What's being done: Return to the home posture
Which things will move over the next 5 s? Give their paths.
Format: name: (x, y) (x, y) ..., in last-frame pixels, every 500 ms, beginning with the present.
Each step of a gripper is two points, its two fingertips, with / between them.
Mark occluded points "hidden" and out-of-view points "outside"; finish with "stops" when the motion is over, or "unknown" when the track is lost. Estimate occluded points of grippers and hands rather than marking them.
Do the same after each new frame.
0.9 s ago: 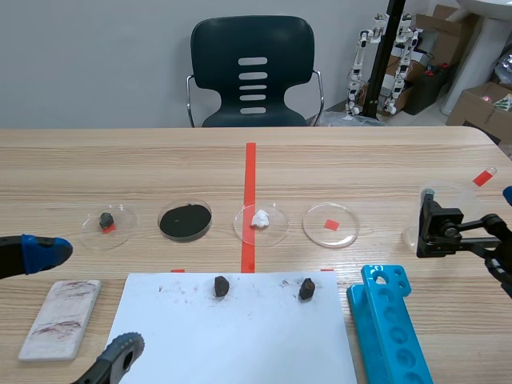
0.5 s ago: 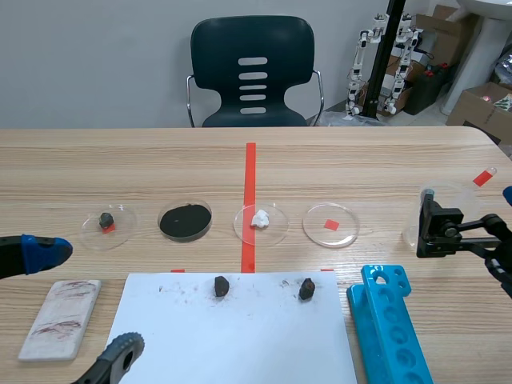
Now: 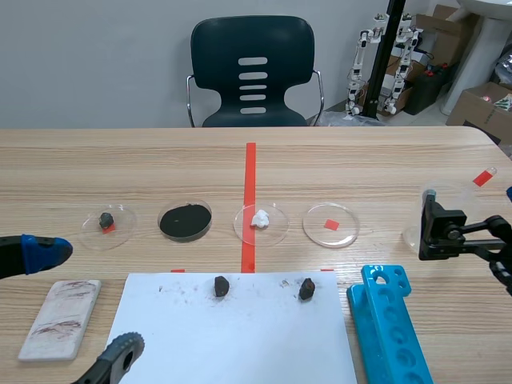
robot's right gripper: (432, 196)/(510, 193) (426, 238)/outside (392, 319)/(464, 244) (378, 356)/(440, 266) (378, 356)/(440, 266) (378, 357)/(440, 268) stops

